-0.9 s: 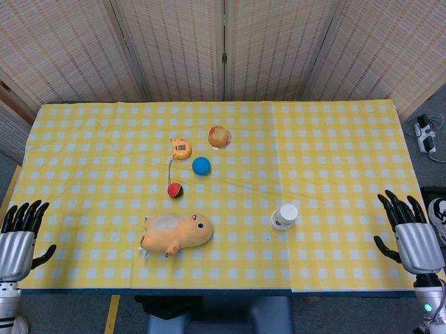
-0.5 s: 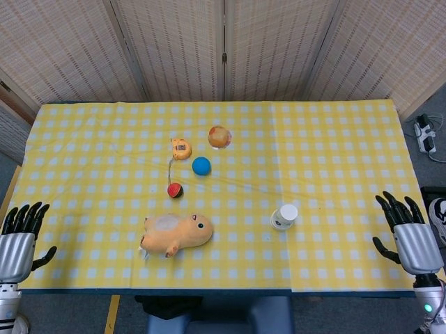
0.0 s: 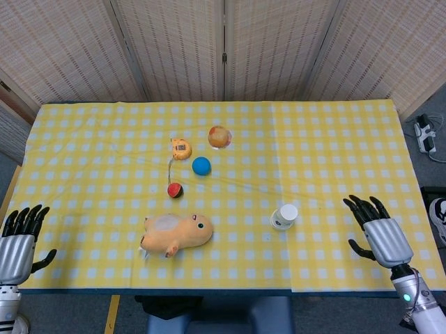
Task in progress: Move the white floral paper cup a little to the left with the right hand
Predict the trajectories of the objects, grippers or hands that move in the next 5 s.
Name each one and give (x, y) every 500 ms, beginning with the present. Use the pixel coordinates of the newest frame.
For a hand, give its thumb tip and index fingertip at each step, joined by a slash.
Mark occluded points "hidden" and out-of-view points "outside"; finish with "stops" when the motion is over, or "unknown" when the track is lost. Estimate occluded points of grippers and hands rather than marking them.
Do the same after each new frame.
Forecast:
white floral paper cup: (285, 216) (285, 216) (285, 216) (285, 216) (285, 215) (284, 212) (284, 205) (266, 211) (256, 215) stops
right robot hand: (350, 241)/(344, 200) (310, 232)/(295, 199) (294, 227)/(279, 198) (295, 223)/(282, 200) (294, 220)/(283, 201) (295, 217)/(284, 198) (298, 213)/(286, 193) (278, 216)/(266, 198) (266, 218)/(254, 201) (268, 218)/(256, 201) (274, 216)/(261, 196)

